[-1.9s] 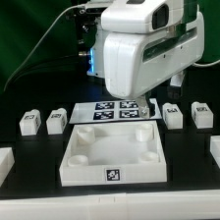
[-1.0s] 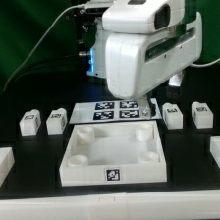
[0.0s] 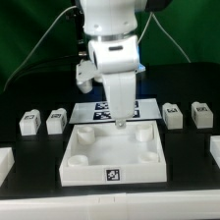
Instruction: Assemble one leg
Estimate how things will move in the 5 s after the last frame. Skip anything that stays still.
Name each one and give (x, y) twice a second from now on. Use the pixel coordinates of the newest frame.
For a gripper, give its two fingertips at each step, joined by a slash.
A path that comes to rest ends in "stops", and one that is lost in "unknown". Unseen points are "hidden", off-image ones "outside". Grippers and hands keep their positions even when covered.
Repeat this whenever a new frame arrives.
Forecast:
white square tabletop: (114, 152) (114, 152) (114, 154) (118, 156) (118, 156) (154, 162) (167, 167) (170, 168) stops
gripper: (121, 124)/(116, 108) (113, 142)/(111, 124) (113, 139)/(111, 128) (112, 134)/(112, 132) (112, 135)/(112, 133) (143, 137)/(143, 135) (160, 144)/(160, 142) (160, 145)/(160, 143) (161, 154)/(157, 135) (161, 155)/(156, 134) (160, 146)/(161, 126)

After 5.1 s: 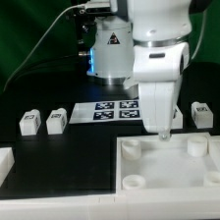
white table leg with tags: (202, 115) (202, 115) (202, 115) (202, 115) (202, 115) (202, 115) (202, 115) (203, 115) (203, 114) (204, 114) (201, 98)
gripper: (164, 140)/(167, 121) (183, 127)/(206, 112) (191, 119)/outside (193, 116)/outside (194, 112)/outside (195, 115)/outside (193, 118)/outside (191, 118)/outside (199, 118)/(214, 117) (199, 118)/(214, 117) (194, 106)/(209, 103)

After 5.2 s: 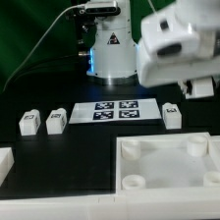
white table leg with tags: (199, 88) (196, 90) (198, 95) (198, 101) (215, 121) (218, 137) (218, 147) (217, 152) (215, 155) stops
gripper: (191, 94)/(208, 91) (190, 93)/(207, 90) (191, 87)/(211, 83) (188, 95)/(208, 90) (205, 112)/outside (209, 132)/outside (205, 141)/outside (205, 148)/outside (205, 149)/outside (193, 152)/outside (191, 153)/outside

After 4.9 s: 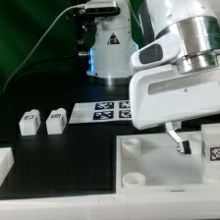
gripper: (191, 153)/outside (191, 153)/outside (194, 148)/outside (193, 150)/outside (202, 149)/outside (205, 147)/outside (215, 142)/outside (212, 147)/(218, 155) (209, 143)/outside (202, 142)/outside (191, 150)/outside

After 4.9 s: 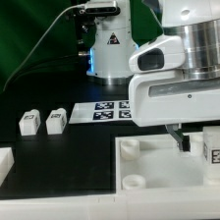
gripper: (191, 149)/outside (206, 147)/outside (207, 146)/outside (209, 146)/(213, 156) (202, 143)/outside (189, 149)/outside (200, 149)/outside (206, 145)/outside (214, 146)/(218, 156) (211, 142)/outside (192, 146)/outside

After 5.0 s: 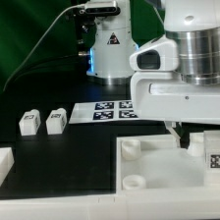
white square tabletop: (170, 169) (170, 169) (170, 169) (170, 169) (170, 169) (170, 169) (170, 169) (170, 169) (170, 168) (168, 164) (167, 161)
gripper: (192, 146)/outside (194, 152)/outside (204, 150)/outside (208, 147)/(216, 157) (213, 146)/(218, 157) (204, 143)/outside (198, 151)/outside (205, 153)/outside (210, 151)/outside (216, 149)/outside (218, 149)/(216, 161)

